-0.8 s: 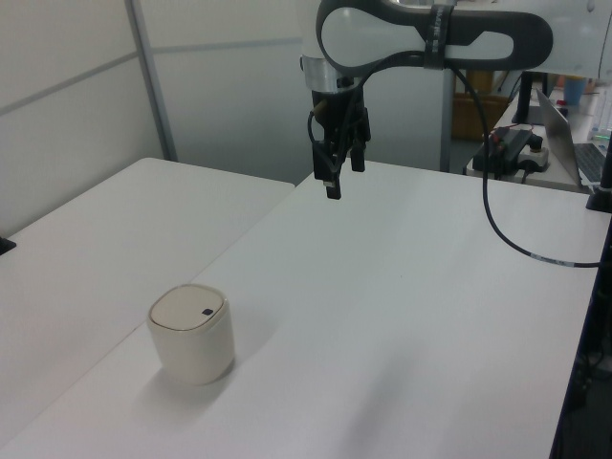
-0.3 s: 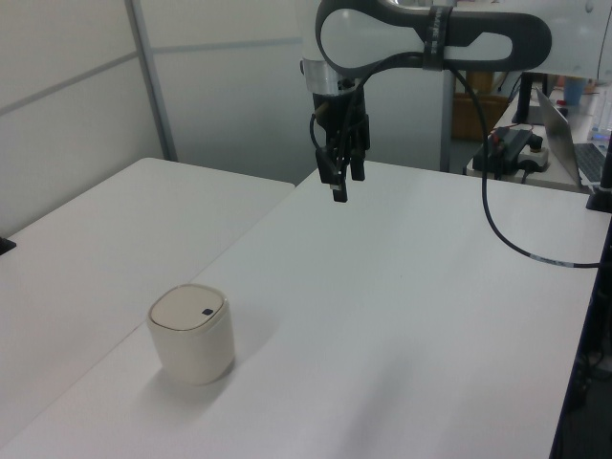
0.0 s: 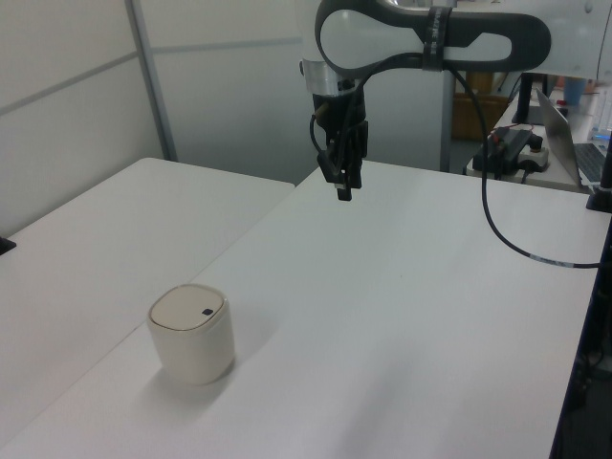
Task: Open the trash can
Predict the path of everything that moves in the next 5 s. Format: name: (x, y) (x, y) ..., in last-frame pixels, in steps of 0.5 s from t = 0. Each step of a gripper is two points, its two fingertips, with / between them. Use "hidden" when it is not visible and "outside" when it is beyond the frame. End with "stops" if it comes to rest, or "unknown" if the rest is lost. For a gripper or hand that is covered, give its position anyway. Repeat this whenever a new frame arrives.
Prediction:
cream trash can lid: (186, 307) (186, 307) (186, 307) (186, 307) (186, 307) (186, 307) (186, 307) (170, 290) (160, 278) stops
gripper: (356, 187)/(345, 200) (346, 194)/(346, 194) (296, 223)/(296, 224) (247, 264)/(247, 264) (218, 279)/(218, 279) (207, 298)/(207, 299) (205, 309)/(204, 309) (199, 295)/(199, 295) (225, 231)/(225, 232) (293, 190)/(293, 190) (329, 186)/(320, 195)

